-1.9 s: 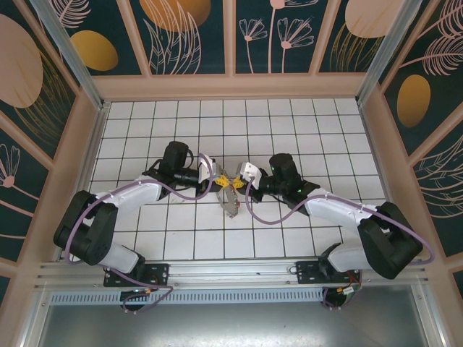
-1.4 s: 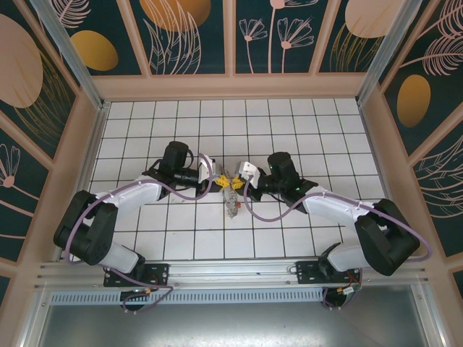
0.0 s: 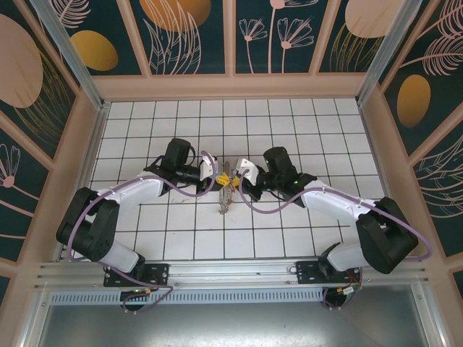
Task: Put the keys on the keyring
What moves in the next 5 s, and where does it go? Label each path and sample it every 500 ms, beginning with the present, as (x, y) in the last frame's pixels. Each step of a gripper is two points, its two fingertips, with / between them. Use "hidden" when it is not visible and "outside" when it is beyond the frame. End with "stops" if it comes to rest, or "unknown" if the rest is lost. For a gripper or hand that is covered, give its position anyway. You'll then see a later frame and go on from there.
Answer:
robot's right gripper: (233, 184)/(233, 184) (233, 183)/(233, 183) (233, 183)/(233, 183) (234, 183)/(234, 182) (234, 182)/(234, 182) (234, 180)/(234, 180) (235, 180)/(235, 180) (238, 183)/(238, 182) (236, 181)/(236, 181) (240, 186)/(243, 181) (238, 183)/(239, 179)

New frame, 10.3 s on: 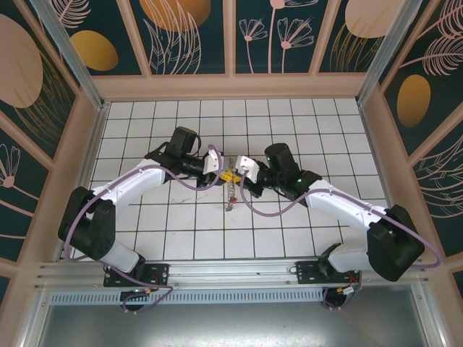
red-headed key: (233, 201) (240, 200) (237, 202) (238, 201) (236, 200) (236, 201) (240, 200) (242, 199) (241, 199) (239, 201) (244, 200)
robot's right gripper: (234, 179)/(234, 179) (234, 180)/(235, 179) (238, 181)/(239, 179) (239, 181)/(240, 176) (241, 180)/(243, 175) (237, 180)/(238, 176) (237, 178)/(237, 178) (237, 179)/(237, 179) (236, 179)/(236, 179) (237, 181)/(238, 179) (239, 180)/(240, 177)

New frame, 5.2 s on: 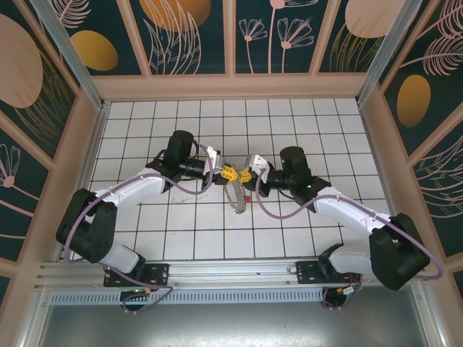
red-headed key: (247, 200) (238, 200) (233, 201) (237, 200) (240, 200) (236, 201) (234, 202) (241, 200) (248, 197) (238, 198) (234, 202)
robot's right gripper: (239, 179)/(240, 176) (241, 183)/(243, 177) (240, 178)/(242, 173) (238, 179)/(239, 176) (237, 177)/(237, 176) (236, 178)/(236, 178) (238, 182)/(239, 179) (239, 180)/(240, 177) (245, 178)/(246, 174) (243, 176)/(246, 169) (269, 161)/(277, 161)

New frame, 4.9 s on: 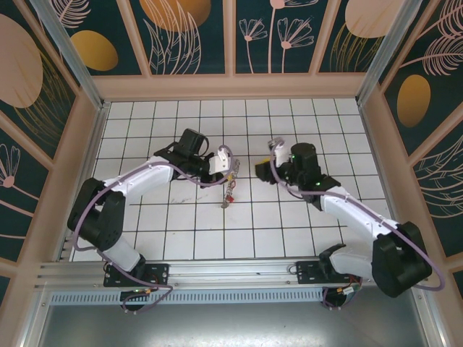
metal keyring plate: (231, 184) (239, 203) (241, 206) (240, 205) (236, 205) (233, 206) (230, 205) (231, 194) (231, 182) (232, 172) (234, 166)
red-headed key: (229, 200) (247, 210) (254, 211) (254, 211) (251, 212) (248, 214) (245, 214) (246, 205) (246, 197) (245, 190) (243, 187)
key with red tag: (232, 184) (252, 197) (259, 197) (258, 197) (255, 199) (252, 200) (249, 201) (250, 194) (251, 188) (251, 183) (250, 182)
robot's left gripper: (230, 178)/(230, 178) (251, 194)/(251, 194) (256, 199)/(255, 204) (233, 175)/(235, 181) (228, 182)/(232, 186) (228, 188)/(232, 190) (228, 188)/(232, 190) (228, 187)/(232, 189) (213, 155)/(224, 159) (214, 137)/(224, 147) (224, 156)/(225, 157)
robot's right gripper: (254, 166)/(262, 162) (274, 166)/(282, 169) (268, 179)/(276, 183) (256, 191)/(264, 195) (255, 194)/(261, 199) (248, 193)/(254, 196) (245, 193)/(250, 196) (243, 193)/(245, 194) (245, 178)/(245, 178) (253, 154)/(254, 154) (254, 151)/(254, 151)

